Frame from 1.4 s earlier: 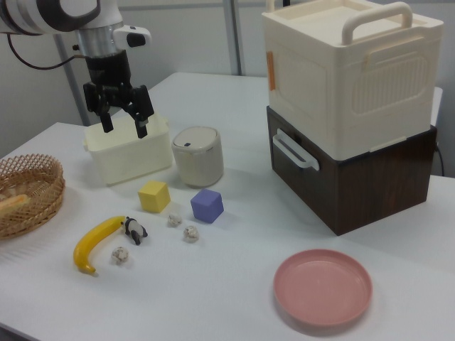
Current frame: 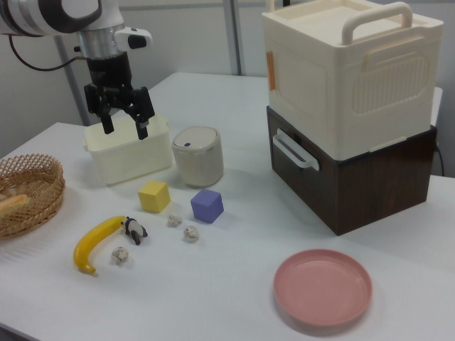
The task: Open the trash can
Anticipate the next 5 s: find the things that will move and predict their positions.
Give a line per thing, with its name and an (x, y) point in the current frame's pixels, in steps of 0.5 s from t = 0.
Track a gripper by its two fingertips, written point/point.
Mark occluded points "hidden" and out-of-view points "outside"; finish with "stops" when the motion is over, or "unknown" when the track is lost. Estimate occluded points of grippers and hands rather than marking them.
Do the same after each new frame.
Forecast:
gripper: (143, 138)/(112, 133) (144, 139)/(113, 134) (144, 139)/(113, 135) (144, 139)/(113, 135) (145, 140)/(114, 135) (145, 140)/(114, 135) (151, 139)/(121, 134) (161, 132)/(130, 127) (156, 133)/(134, 131) (148, 129)/(148, 129) (166, 124)/(166, 124)

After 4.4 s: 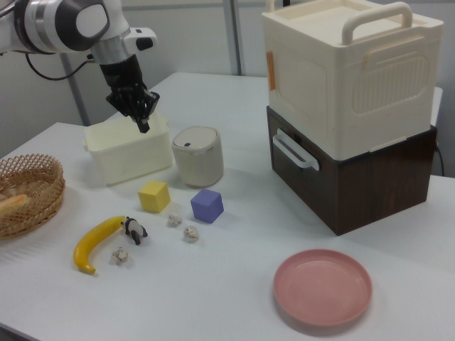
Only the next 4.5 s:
small beige trash can: (198, 156) (198, 156) (198, 156) (198, 156) (198, 152) (198, 149) stops
gripper: (147, 131)/(146, 131) (163, 124)/(163, 124) (176, 128)/(176, 128) (184, 139)/(184, 139) (185, 130)/(185, 130) (169, 119)/(169, 119) (141, 122)/(140, 122) (136, 132)/(136, 132) (139, 133)/(133, 132) (150, 129)/(119, 127)

